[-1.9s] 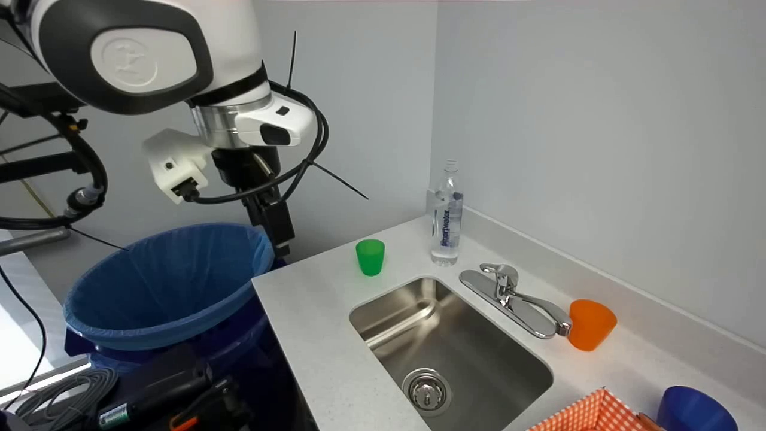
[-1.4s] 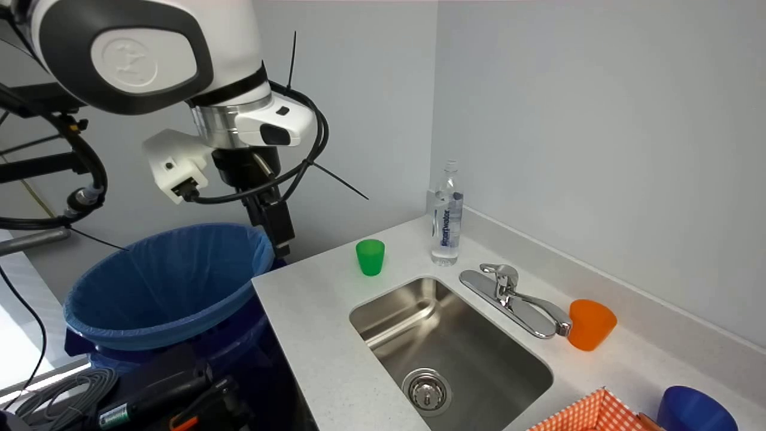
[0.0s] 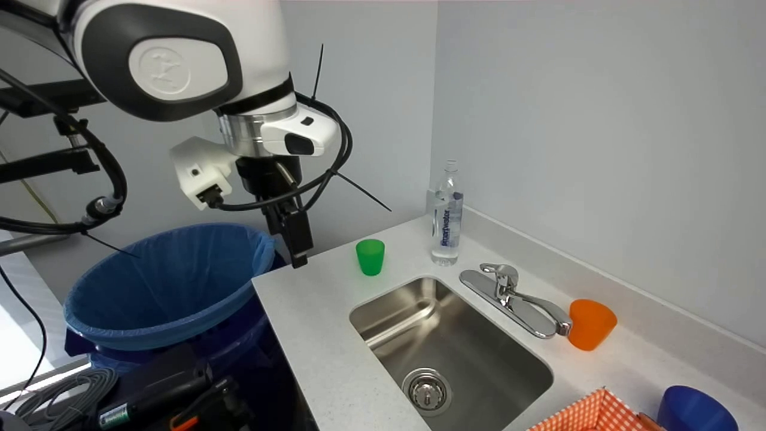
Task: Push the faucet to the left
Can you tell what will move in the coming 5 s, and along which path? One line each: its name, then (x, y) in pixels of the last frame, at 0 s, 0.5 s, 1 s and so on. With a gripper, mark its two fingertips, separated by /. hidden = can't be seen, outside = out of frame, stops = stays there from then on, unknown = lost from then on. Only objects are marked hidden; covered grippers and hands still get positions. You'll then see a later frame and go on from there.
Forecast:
gripper: (300, 264)/(278, 235) (338, 259)/(315, 231) (387, 245)/(361, 218) (427, 229)/(400, 202) (429, 228)/(402, 201) (429, 230)/(402, 203) (483, 235)/(449, 207) (565, 232)/(522, 207) (593, 234)/(548, 211) (594, 231)/(548, 209) (597, 217)/(541, 205)

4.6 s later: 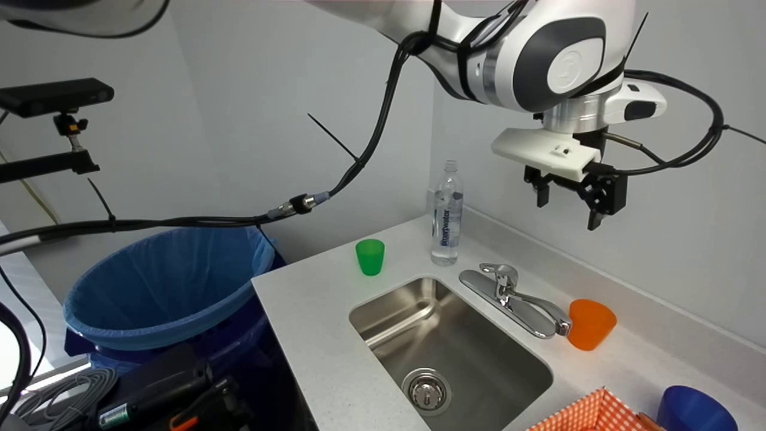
gripper: (593, 227)/(545, 207) (600, 217)/(542, 208) (633, 239)/(567, 238) (630, 266)/(567, 261) (607, 281)/(550, 273) (614, 291)/(555, 288) (625, 306)/(564, 303) (642, 328)/(577, 320) (635, 341)/(596, 332) (599, 319)/(598, 319) (583, 325)/(582, 325)

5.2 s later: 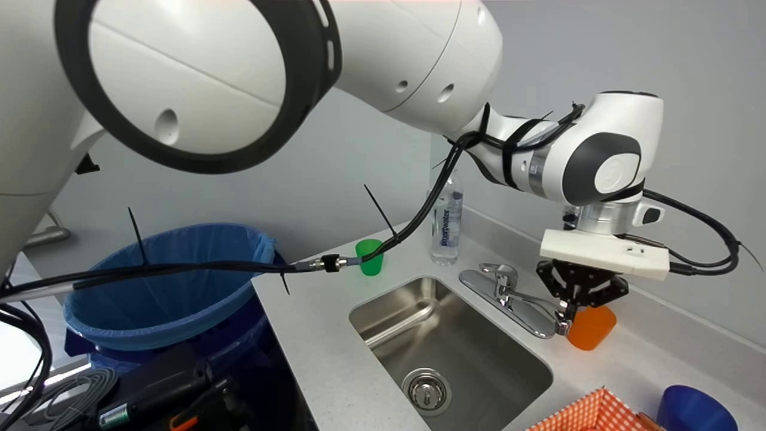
chrome faucet spout: (537, 309) (530, 309) (516, 306) (512, 306) (511, 305) (511, 305) (511, 305) (505, 304) (497, 301) (490, 298) (482, 294)
gripper: (571, 320)/(571, 320) (559, 316)/(559, 316) (538, 314)/(538, 314) (517, 291)/(517, 291) (530, 278)/(530, 278) (557, 298)/(556, 297) (543, 324)/(542, 324) (523, 313)/(523, 313) (510, 313)/(509, 313) (495, 315)/(495, 315) (476, 309)/(475, 309)

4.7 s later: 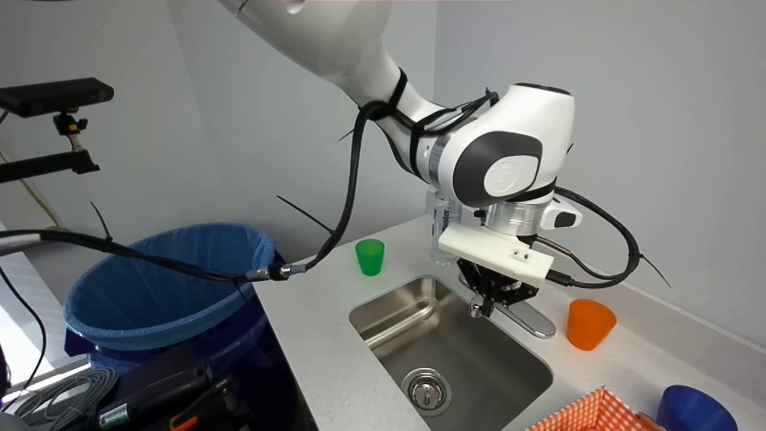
chrome faucet spout: (487, 297) (479, 292) (472, 287) (470, 286) (470, 286) (470, 286) (470, 286) (470, 285) (467, 280) (462, 272) (460, 266)
gripper: (489, 314)/(489, 314) (468, 306)/(468, 306) (437, 295)/(437, 295) (420, 282)/(419, 281) (466, 260)/(466, 260) (499, 295)/(499, 295) (478, 306)/(477, 305) (463, 297)/(463, 297) (457, 289)/(456, 289) (444, 272)/(444, 272) (439, 262)/(439, 262)

